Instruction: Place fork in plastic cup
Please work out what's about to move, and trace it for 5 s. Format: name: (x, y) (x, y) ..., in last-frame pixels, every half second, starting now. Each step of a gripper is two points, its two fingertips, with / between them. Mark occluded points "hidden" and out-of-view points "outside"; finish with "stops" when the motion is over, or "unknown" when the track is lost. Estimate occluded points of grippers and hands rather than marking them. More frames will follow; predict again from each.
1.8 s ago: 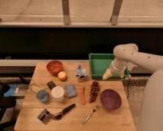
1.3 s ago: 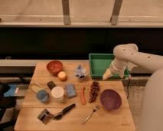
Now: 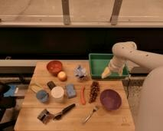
metal fork: (91, 115) (91, 115) (91, 115) (91, 115) (91, 115) (91, 115) (91, 115) (91, 115) (91, 115) (89, 116) (87, 117)
purple bowl: (111, 100) (111, 100) (111, 100) (111, 100) (111, 100) (110, 100) (113, 100) (116, 100) (119, 100) stops
robot's right gripper: (105, 77)/(120, 75) (90, 77)/(104, 71) (80, 87)/(92, 78) (80, 90)/(91, 81) (81, 97)/(92, 88) (85, 102)/(97, 95) (87, 105)/(100, 99) (89, 107)/(103, 102) (92, 109)/(104, 105) (96, 107)/(100, 106) (96, 107)/(97, 107)

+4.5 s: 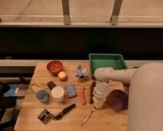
metal fork: (89, 116) (87, 117) (93, 116) (94, 112) (96, 96) (95, 81) (89, 70) (79, 63) (67, 61) (63, 60) (62, 61)
robot's right gripper: (96, 107)/(100, 106) (96, 107)/(97, 107) (97, 103)/(98, 103) (99, 99)/(100, 98) (102, 87)/(103, 86) (101, 71)/(102, 71) (94, 60)/(95, 59) (82, 53)/(83, 53) (66, 50)/(66, 50) (64, 51)/(65, 50) (64, 51)/(65, 50)

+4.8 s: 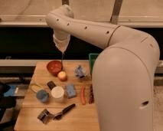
metal fork: (62, 61) (61, 61) (55, 64) (48, 72) (43, 80) (41, 86) (40, 89) (40, 89) (40, 91) (41, 92) (41, 92)
robot's right gripper: (65, 51)/(65, 50) (63, 51)/(64, 50) (57, 54)/(58, 53) (50, 60)/(51, 59) (44, 70)/(45, 69) (43, 76)/(43, 76) (41, 78)/(42, 77) (41, 78)/(42, 77) (41, 80)/(42, 79) (42, 82)/(42, 81) (42, 81)/(42, 81)

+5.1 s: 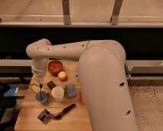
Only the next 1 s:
blue plastic cup: (42, 98) (41, 100) (40, 102)
robot's right gripper: (42, 82)/(42, 81) (42, 84)/(42, 83) (40, 88)/(45, 82)

